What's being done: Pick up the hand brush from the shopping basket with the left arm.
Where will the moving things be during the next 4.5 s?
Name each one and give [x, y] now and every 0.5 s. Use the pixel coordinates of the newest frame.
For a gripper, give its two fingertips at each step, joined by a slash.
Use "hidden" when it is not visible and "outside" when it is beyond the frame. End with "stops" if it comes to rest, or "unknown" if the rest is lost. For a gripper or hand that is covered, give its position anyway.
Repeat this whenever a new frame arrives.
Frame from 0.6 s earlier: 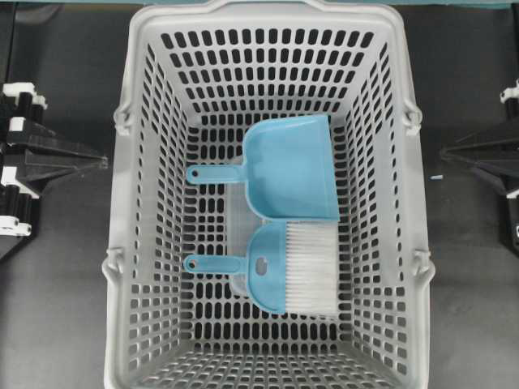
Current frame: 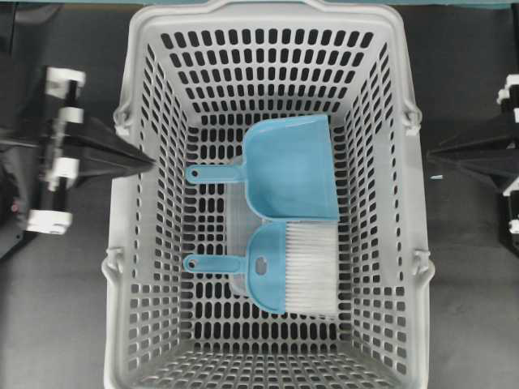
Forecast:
blue hand brush with white bristles: [276, 267] [276, 267] [276, 267] [276, 267] [276, 265] [276, 263] [277, 261] [283, 262] [291, 255] [294, 239]
blue dustpan: [281, 169] [281, 169] [281, 169] [280, 169] [280, 166] [279, 162] [278, 159] stops
left gripper: [156, 162]/[156, 167] [174, 181]/[172, 211] [192, 201]/[189, 254] [207, 219]/[203, 288] [209, 230]/[207, 281] [211, 241]/[210, 273] [213, 251]/[213, 268] [215, 252]/[213, 269] [208, 244]/[205, 261] [195, 226]/[192, 245]
right gripper: [427, 152]/[427, 157] [429, 146]/[431, 167] [430, 140]/[434, 176] [431, 135]/[436, 184] [430, 137]/[435, 185] stops

